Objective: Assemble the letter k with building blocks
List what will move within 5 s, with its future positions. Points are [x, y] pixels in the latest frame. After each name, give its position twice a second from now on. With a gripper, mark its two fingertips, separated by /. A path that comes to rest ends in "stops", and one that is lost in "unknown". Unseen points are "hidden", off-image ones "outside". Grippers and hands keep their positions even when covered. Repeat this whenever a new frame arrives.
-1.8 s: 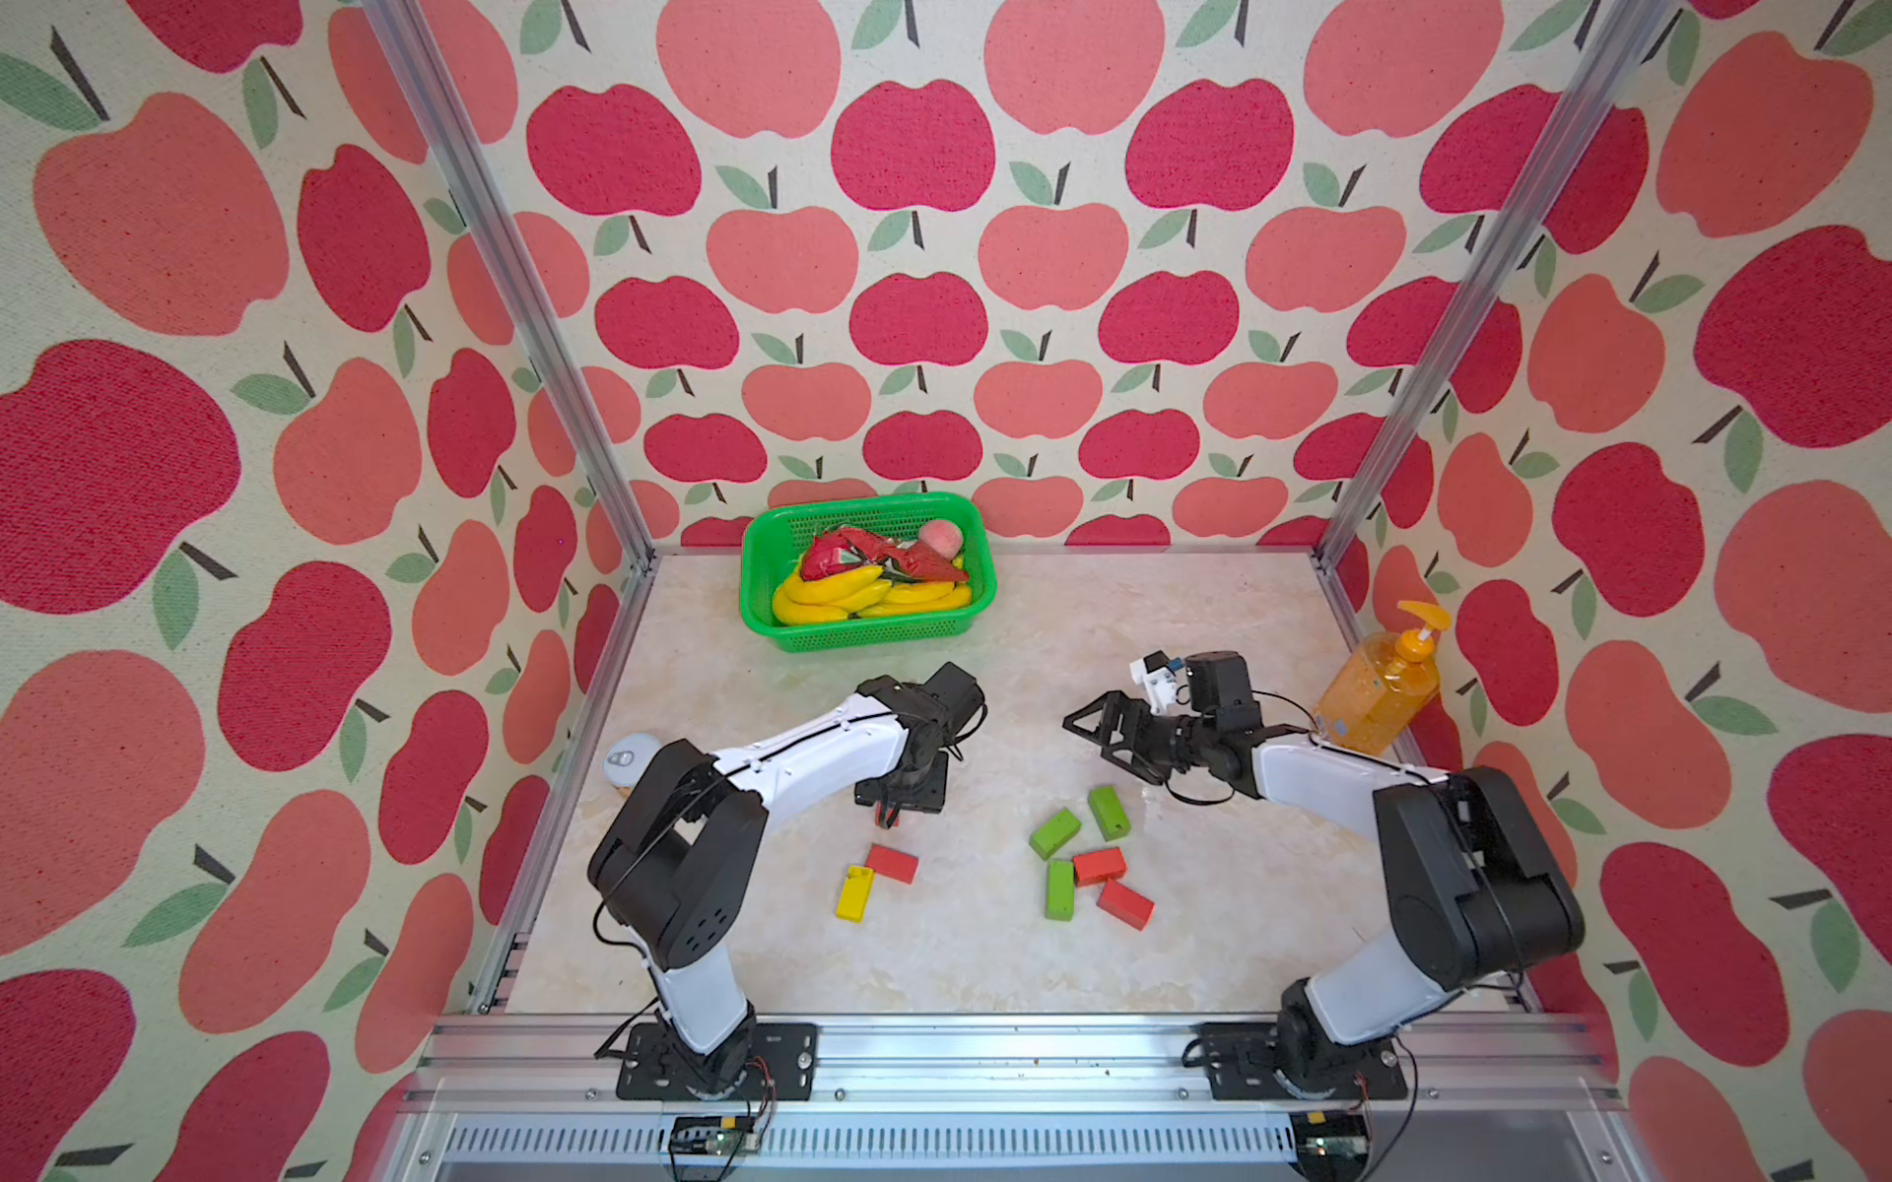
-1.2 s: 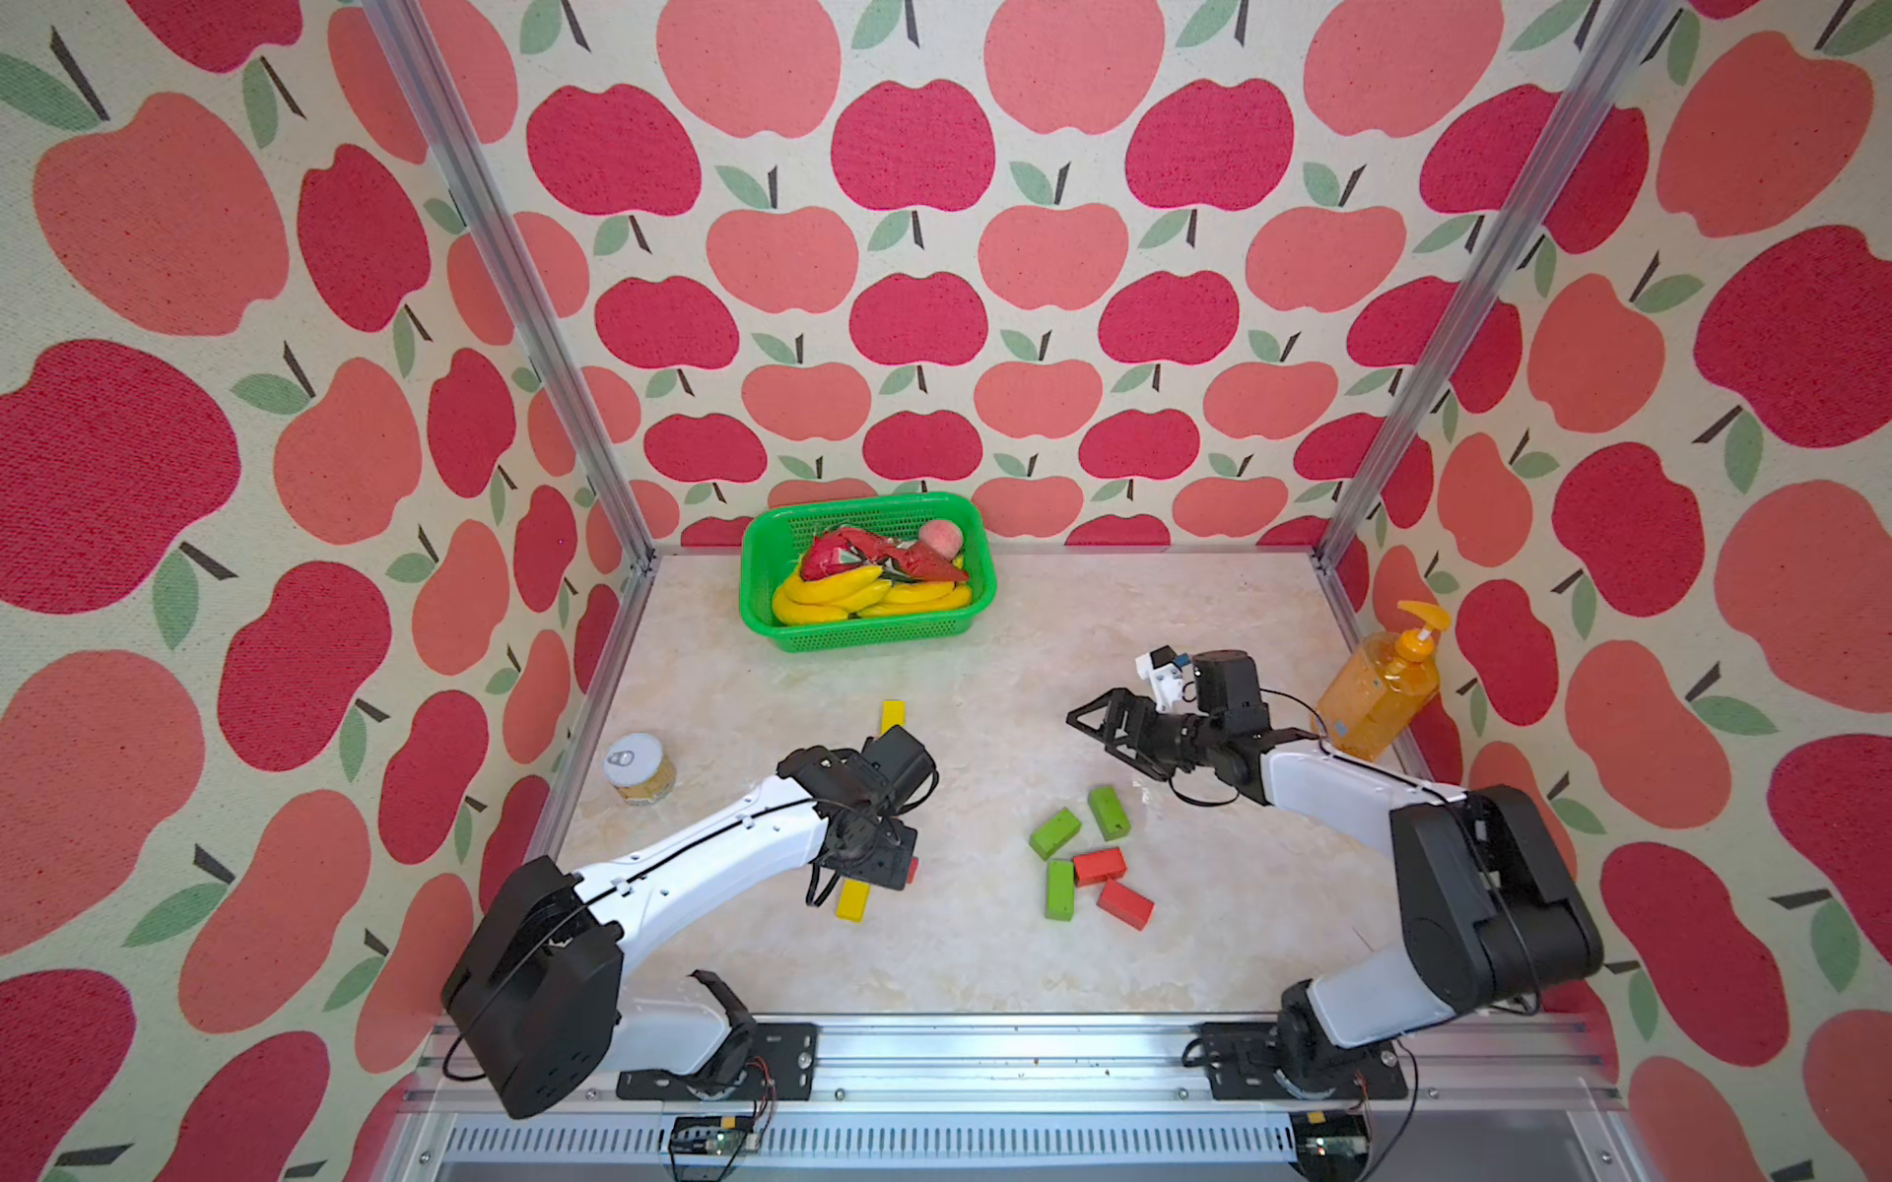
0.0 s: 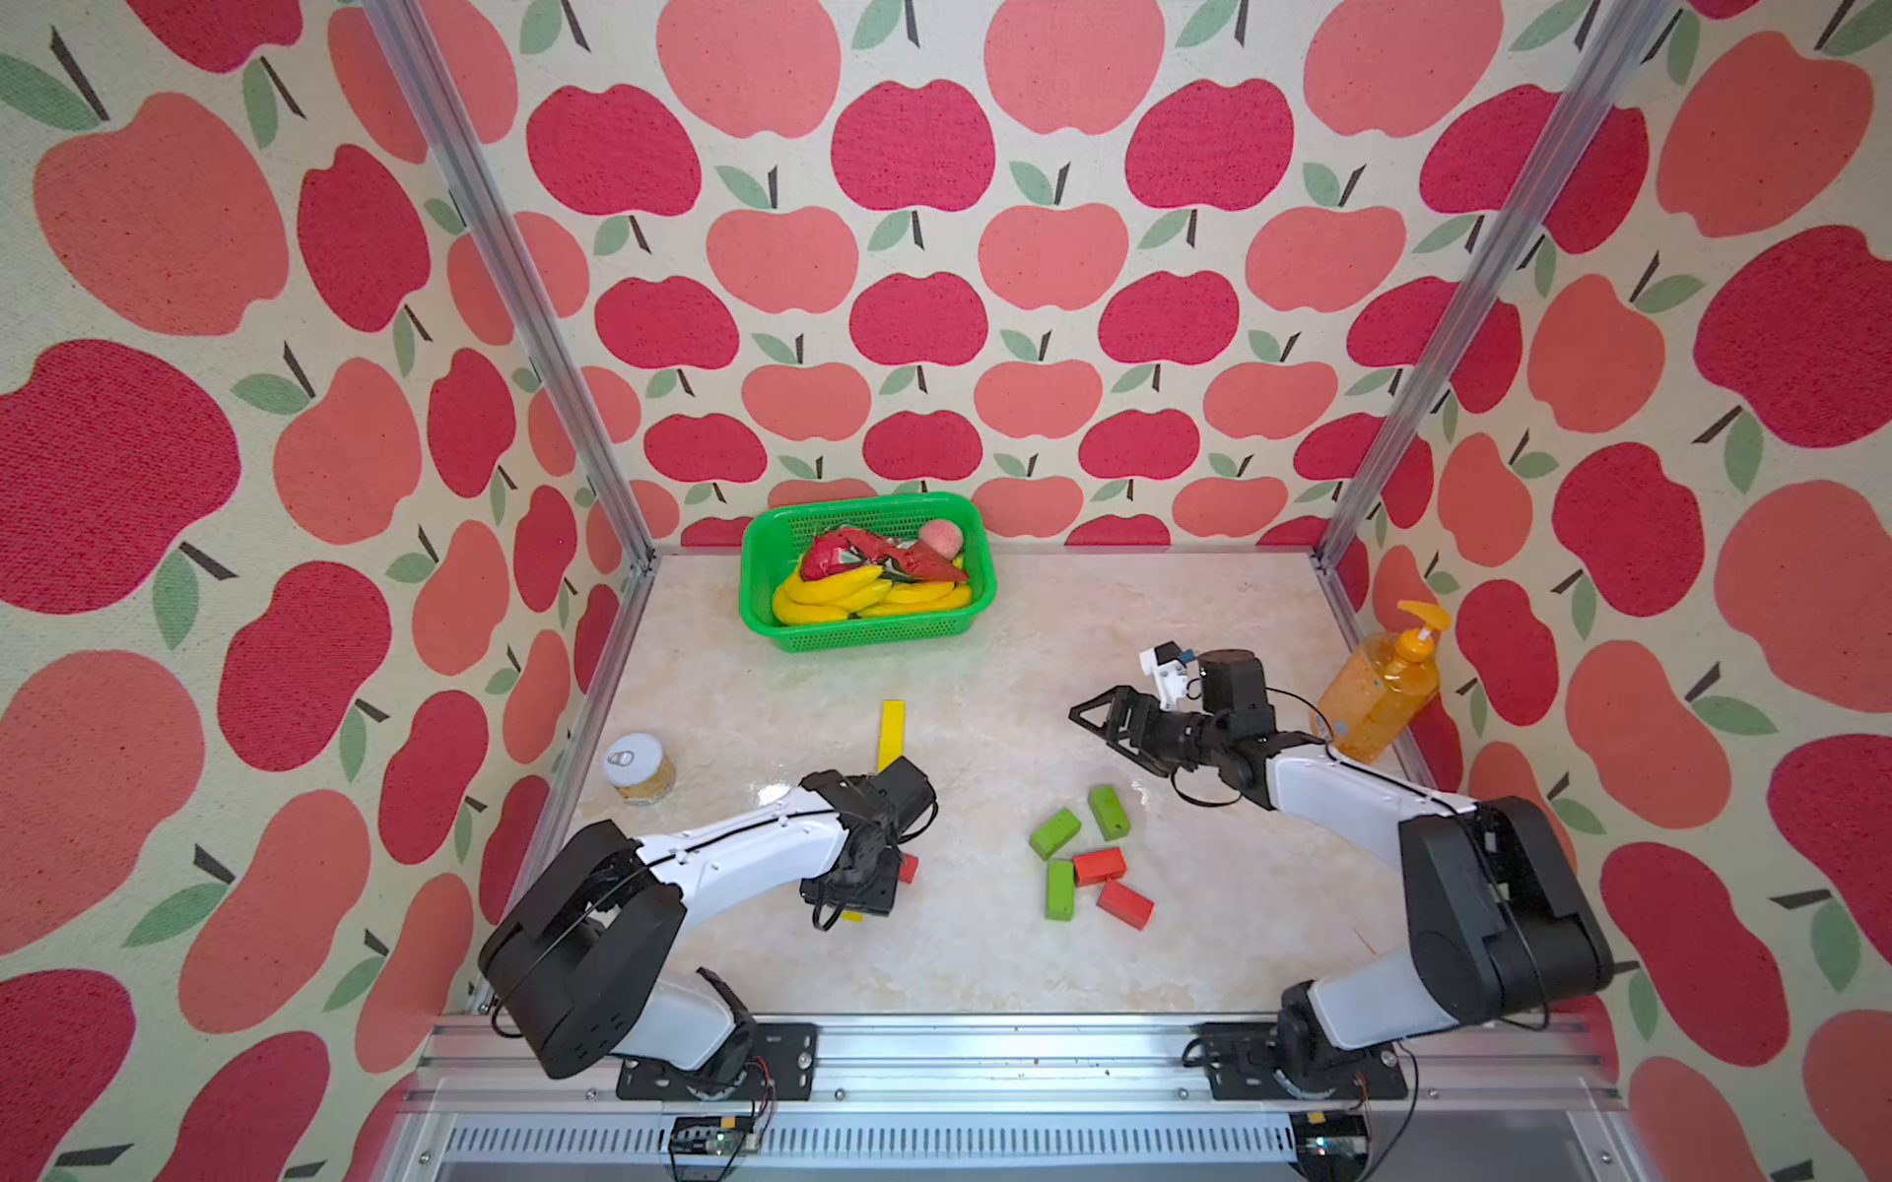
yellow block: [854, 892] [858, 891] hidden hidden hidden hidden [931, 733] stops
robot's left gripper: [834, 894]/[875, 901] [843, 901]/[867, 905] [878, 821]/[903, 829] [920, 752]/[938, 766] [948, 705]/[962, 718] [938, 714]/[951, 728] [945, 726]/[956, 744] [939, 724]/[951, 742] [928, 733]/[941, 753] stops

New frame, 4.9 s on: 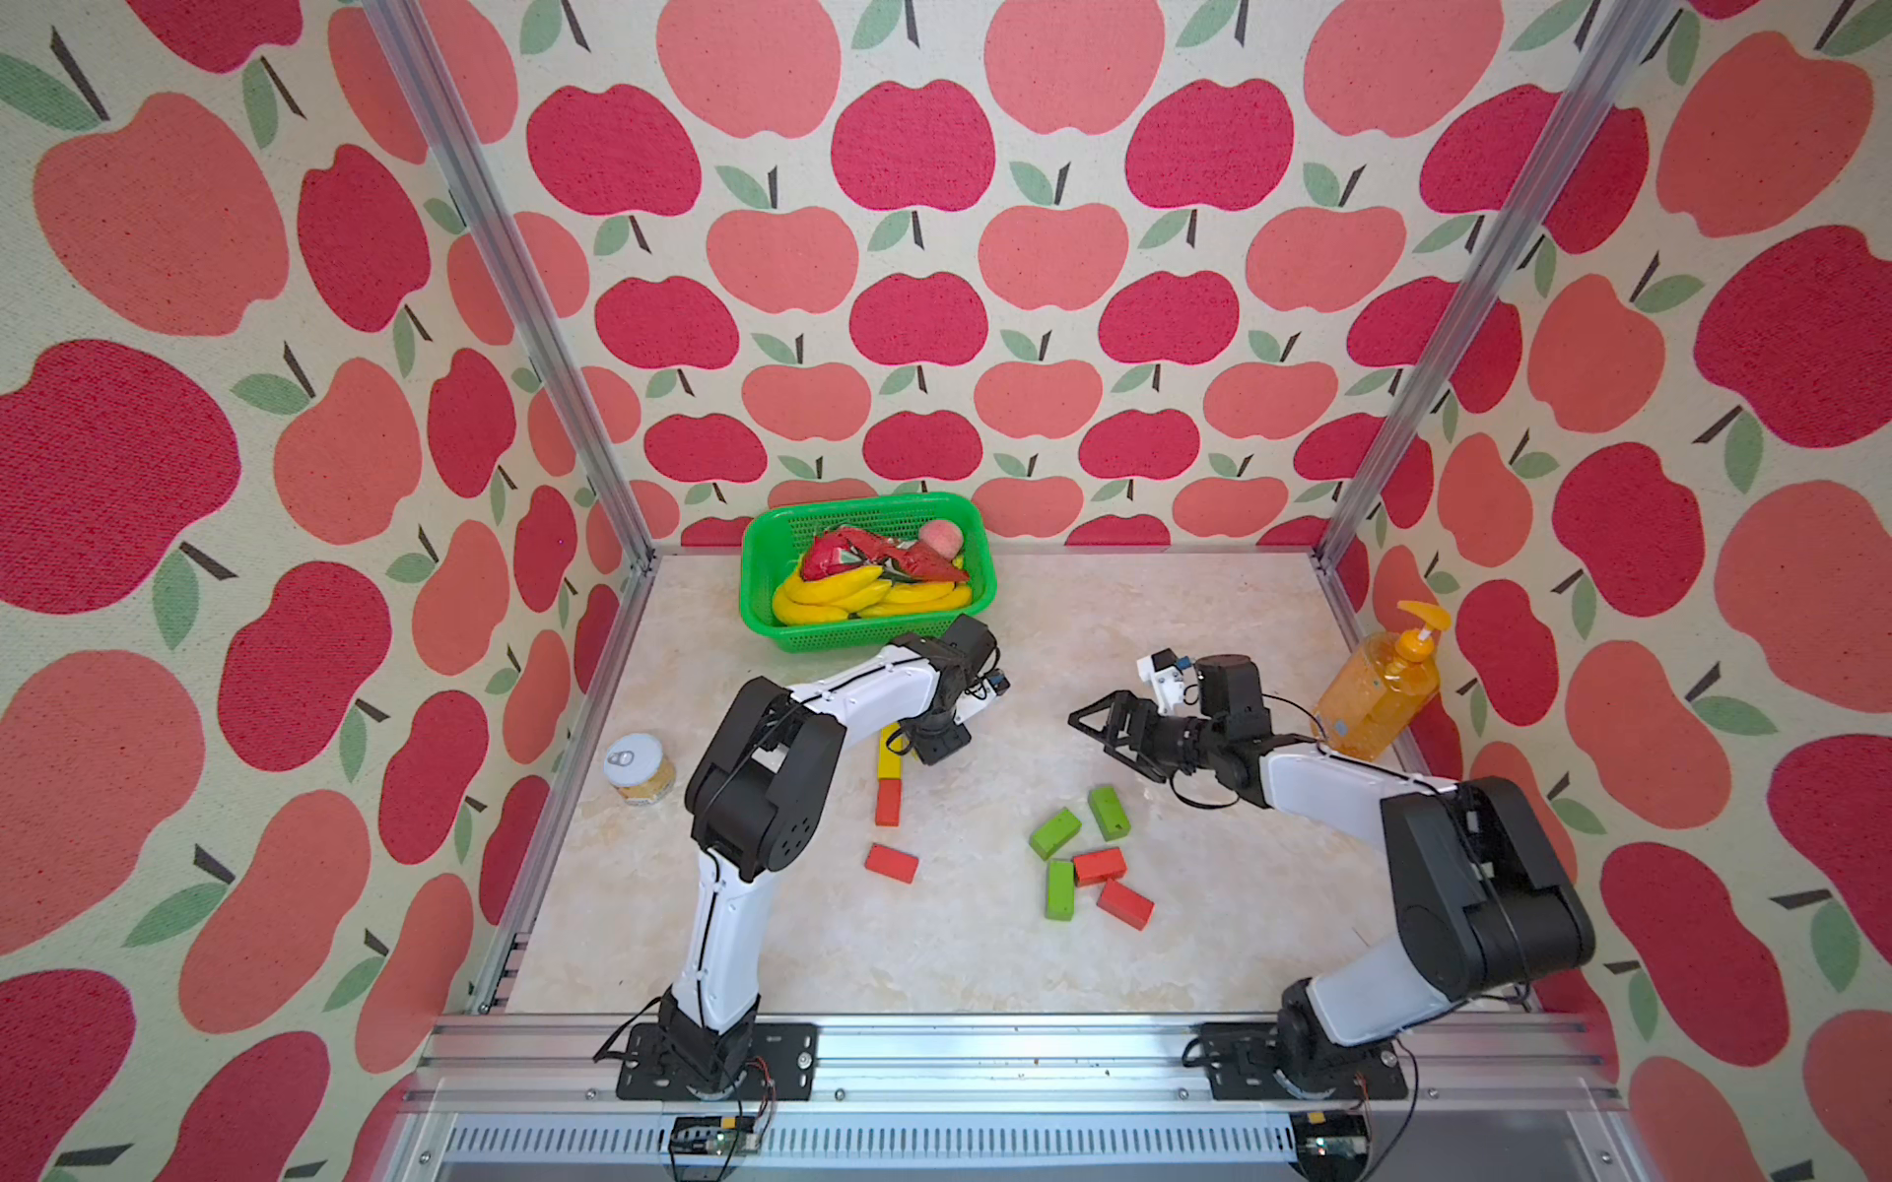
robot's left gripper: [921, 728]/[936, 751] [923, 730]/[935, 749] [922, 729]/[935, 750] [921, 730]/[934, 751] [920, 729]/[933, 751] [920, 731]/[930, 748] [916, 730]/[929, 752] [919, 730]/[933, 752] [889, 682]/[896, 687] [856, 739]/[860, 739] [858, 755]/[868, 756]

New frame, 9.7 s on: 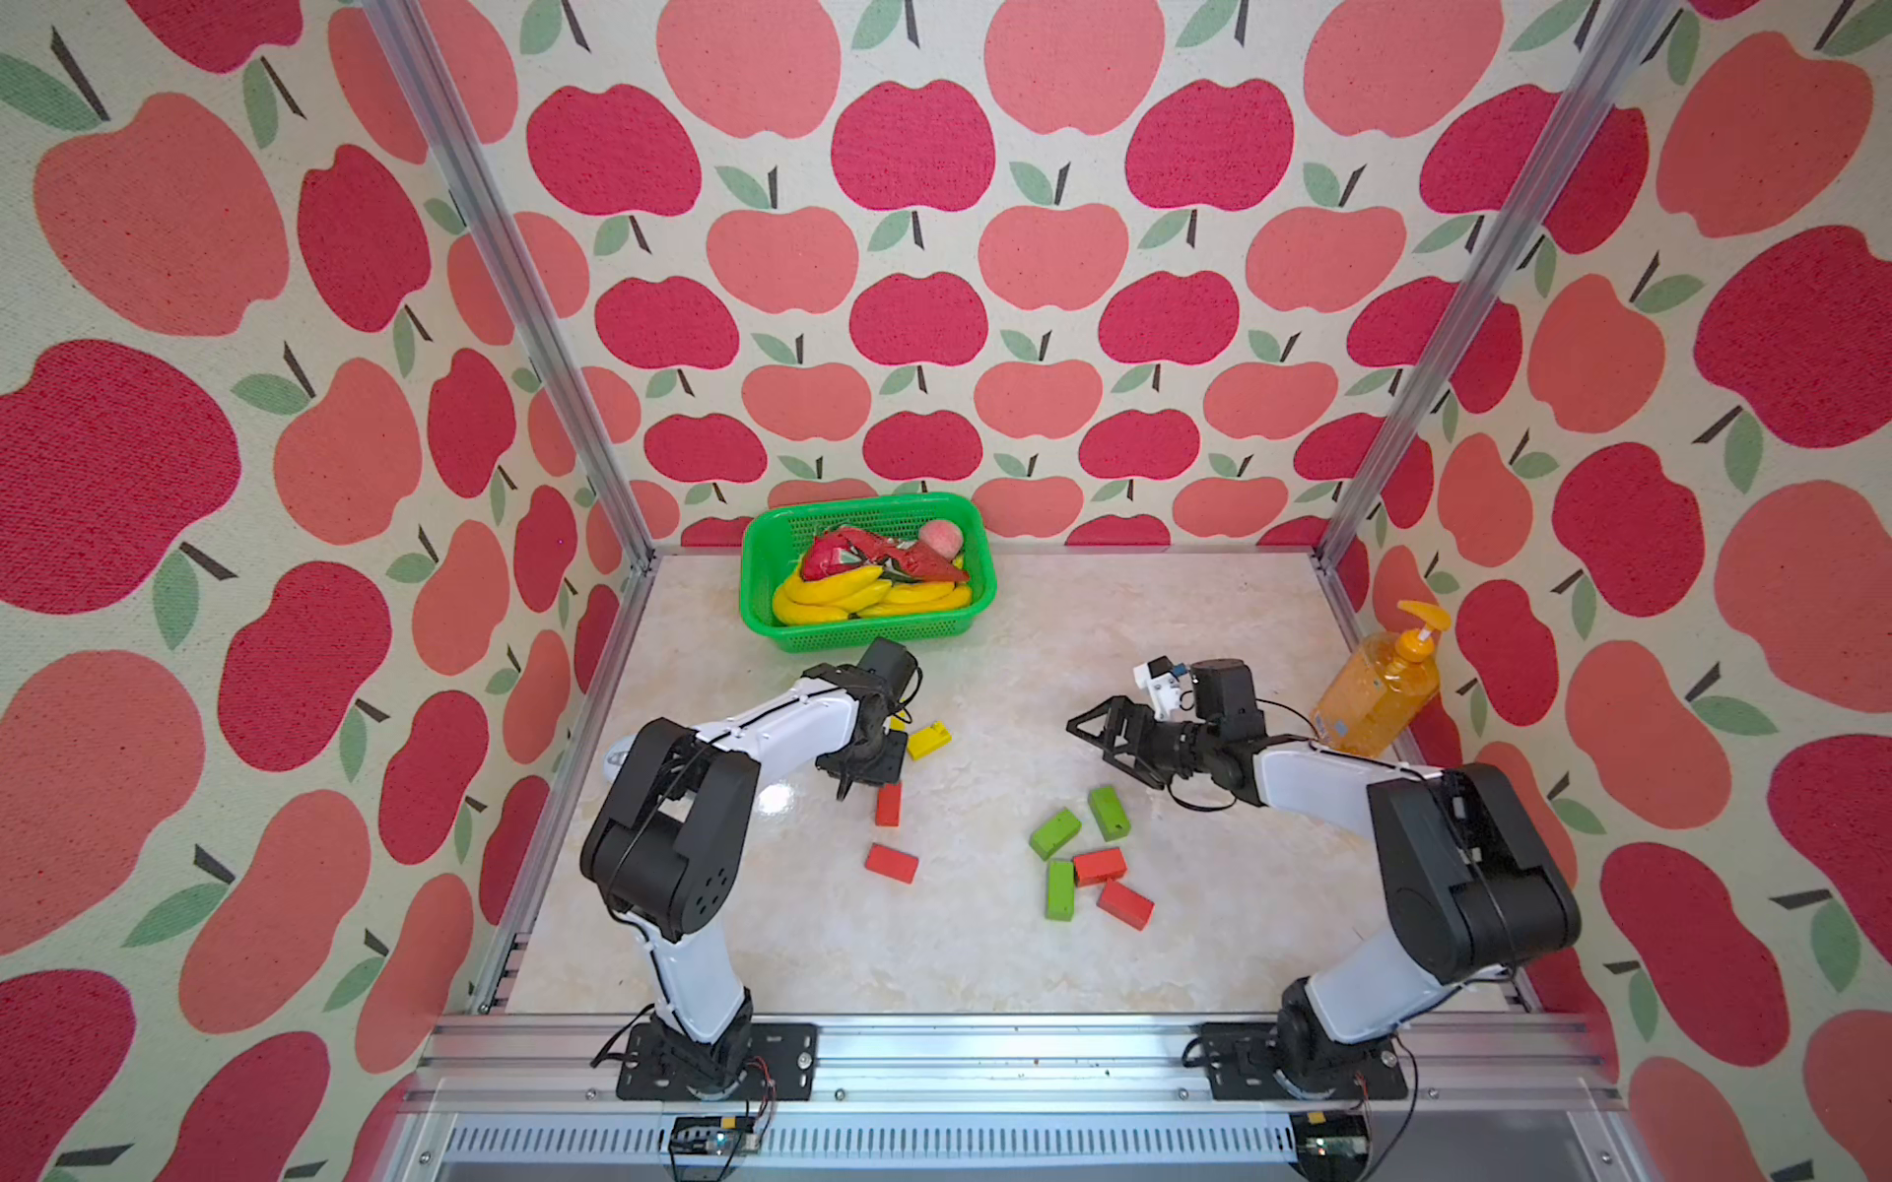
robot's left gripper: [861, 771]/[876, 774] [873, 756]/[887, 758] [872, 813]/[904, 820] [877, 817]/[908, 822] [870, 819]/[903, 823] [870, 808]/[909, 810] [863, 799]/[903, 803] [871, 790]/[908, 794] stops

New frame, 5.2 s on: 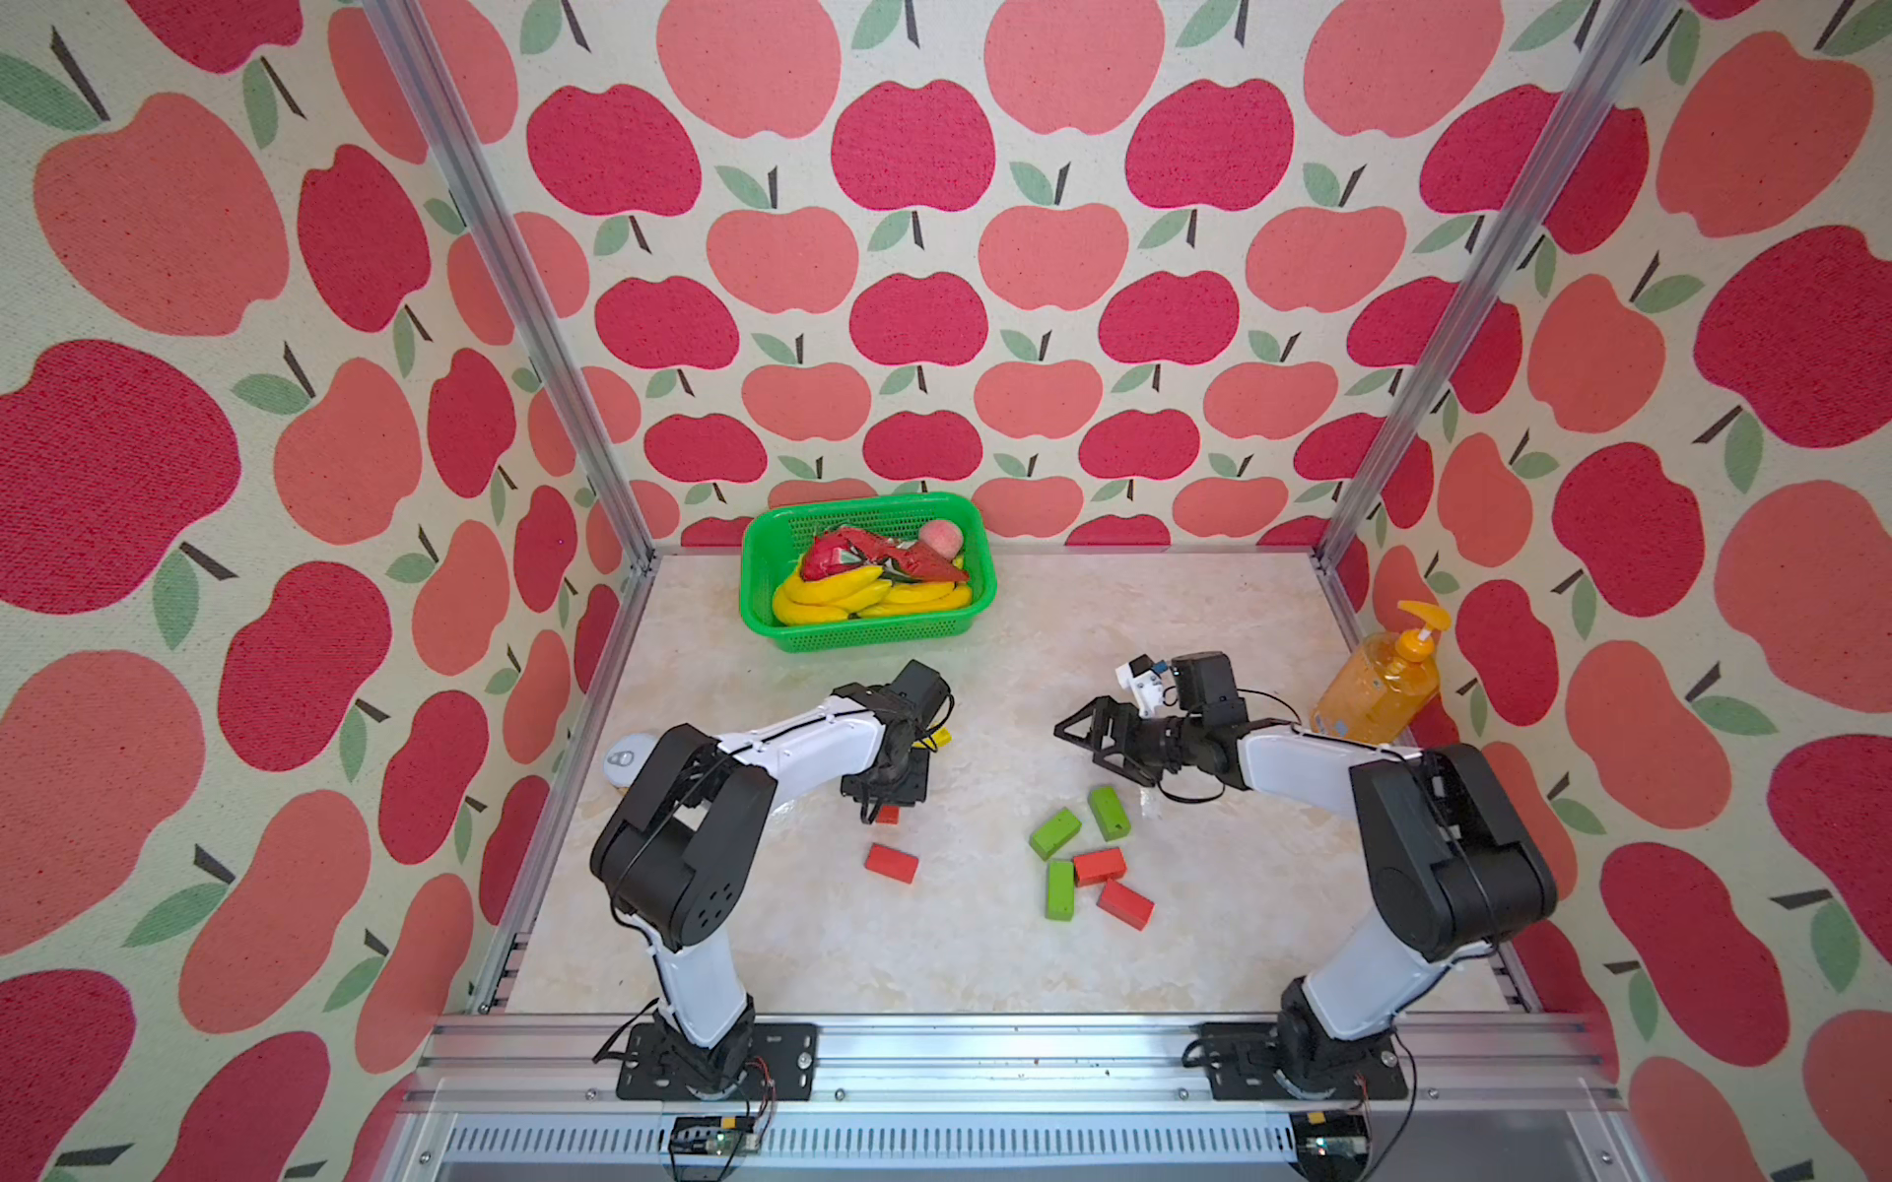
red block: [890, 863] [890, 863] [890, 863] [890, 863] [890, 863] [890, 863] [890, 863] [890, 863] [890, 863] [887, 863] [928, 889]
robot's left gripper: [879, 792]/[902, 794] [879, 792]/[900, 793] [876, 791]/[899, 792] [871, 790]/[904, 792] [865, 751]/[937, 759] [809, 854]/[878, 840] [783, 862]/[852, 838] [784, 856]/[852, 831] [809, 893]/[875, 867] [797, 915]/[865, 893] [811, 861]/[879, 847]
robot's right gripper: [1056, 730]/[1093, 758] [1056, 730]/[1093, 758] [1056, 730]/[1093, 758] [1056, 730]/[1093, 758] [1054, 732]/[1091, 758] [917, 868]/[951, 819] [902, 900]/[936, 840] [895, 885]/[925, 833] [886, 887]/[906, 848] [888, 877]/[899, 854] [932, 904]/[944, 881]

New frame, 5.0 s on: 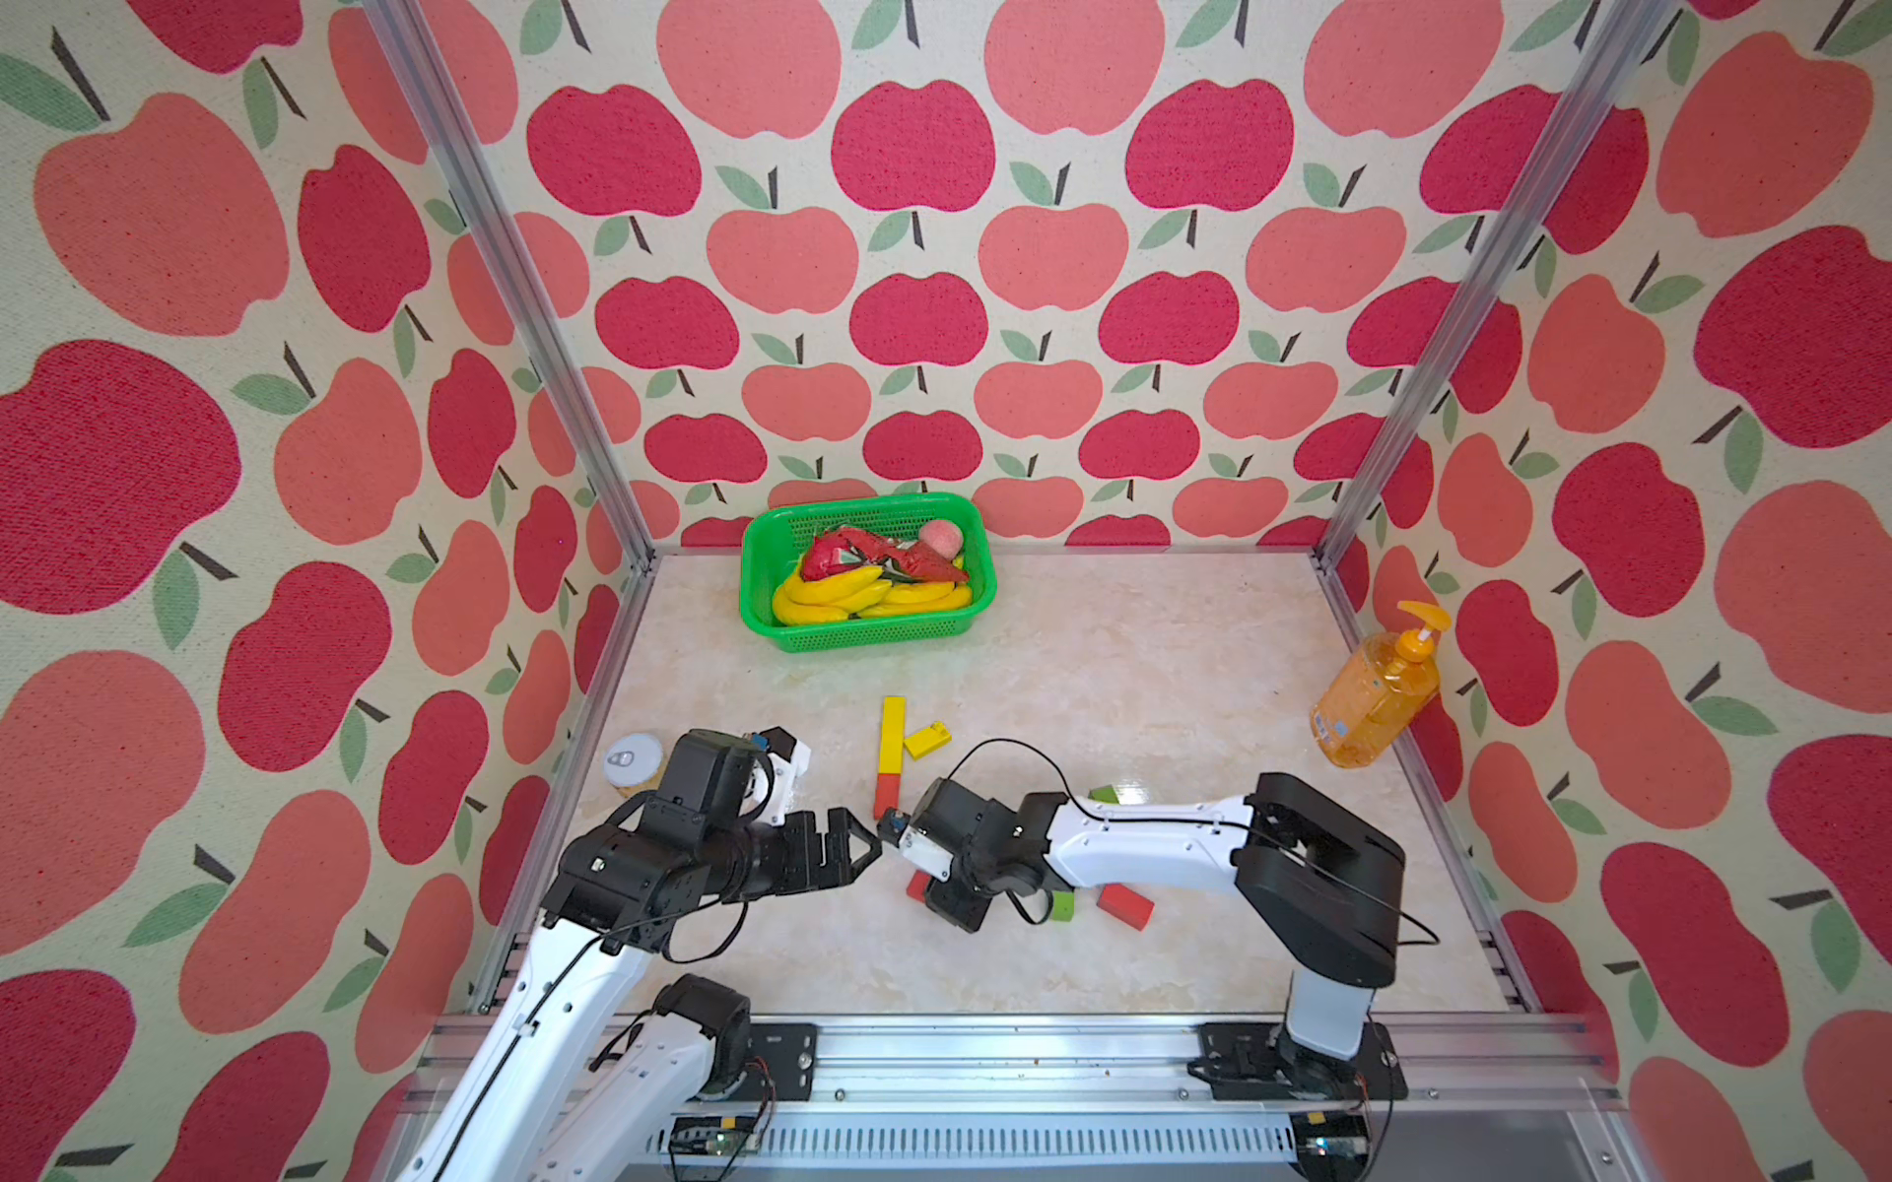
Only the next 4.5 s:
red block: [928, 889] [974, 807] [965, 784] [937, 795] [928, 792] stops
robot's left gripper: [811, 861]/[879, 847] [817, 780]/[884, 779] [820, 752]/[880, 746] [814, 750]/[867, 737] stops
robot's right gripper: [932, 904]/[944, 881] [975, 796]/[991, 779] [960, 802]/[975, 787] [934, 803]/[949, 787] [928, 801]/[942, 786] stops

